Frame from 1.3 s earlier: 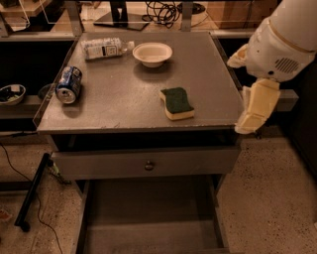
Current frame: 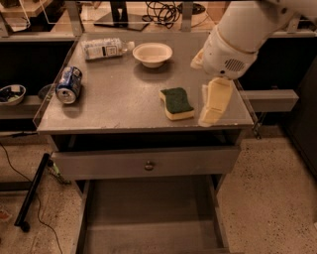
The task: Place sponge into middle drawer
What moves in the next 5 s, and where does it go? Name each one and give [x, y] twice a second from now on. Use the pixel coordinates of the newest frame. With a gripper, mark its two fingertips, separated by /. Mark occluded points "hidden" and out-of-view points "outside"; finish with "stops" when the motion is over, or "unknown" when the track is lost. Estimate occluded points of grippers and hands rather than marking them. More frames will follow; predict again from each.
robot gripper: [192, 65]/[201, 124] [181, 66]/[192, 120] [176, 67]/[187, 119] [170, 70]/[181, 118] [168, 75]/[178, 120] [166, 80]/[176, 122] [166, 84]/[175, 123] [165, 86]/[173, 122] [164, 88]/[171, 122] [163, 91]/[169, 118] [163, 91]/[168, 117]

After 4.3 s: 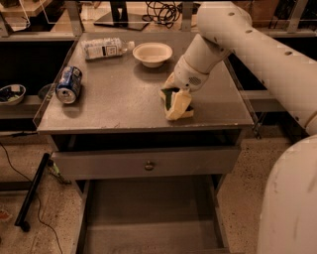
green and yellow sponge: [176, 103] [176, 103] [176, 103] [183, 97] [190, 92] [202, 93] [217, 102] [217, 103] [218, 104] [202, 131] [201, 147]
robot gripper: [163, 91]/[169, 118] [163, 91]/[168, 117] [163, 91]/[168, 117] [170, 85]/[174, 111] [176, 78]/[180, 106] [187, 77]/[191, 108] [201, 84]/[205, 119] [200, 84]/[204, 120] [200, 83]/[204, 124] [187, 110]/[187, 150] [187, 125]/[186, 165]

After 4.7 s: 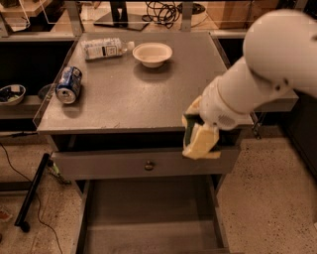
green and yellow sponge: [200, 136] [201, 152] [200, 167] [200, 173] [198, 182] [196, 191] [194, 195] [193, 199] [192, 203] [192, 206] [190, 208]
robot gripper: [186, 115]/[186, 155] [188, 130]/[186, 170] [188, 145]/[186, 183] [189, 151]/[185, 188] [188, 160]/[184, 196] [186, 170]/[181, 204] [186, 174]/[180, 208] [185, 178]/[179, 211] [185, 183]/[178, 214] [186, 187]/[178, 216] [185, 189]/[177, 217]

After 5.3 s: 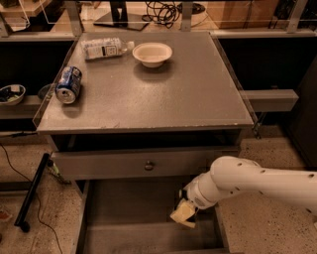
green and yellow sponge: [185, 210] [183, 211] [180, 212] [175, 213] [170, 215] [167, 216] [158, 221] [157, 222] [156, 223] [154, 225] [151, 229]
robot gripper: [182, 190]/[172, 217] [180, 192]/[171, 218] [177, 193]/[167, 219] [172, 195]/[163, 221] [167, 196]/[158, 223] [164, 198]/[155, 225] [155, 204]/[147, 231] [154, 205]/[146, 232] [154, 206]/[145, 232] [152, 208]/[143, 234] [149, 212]/[140, 238]

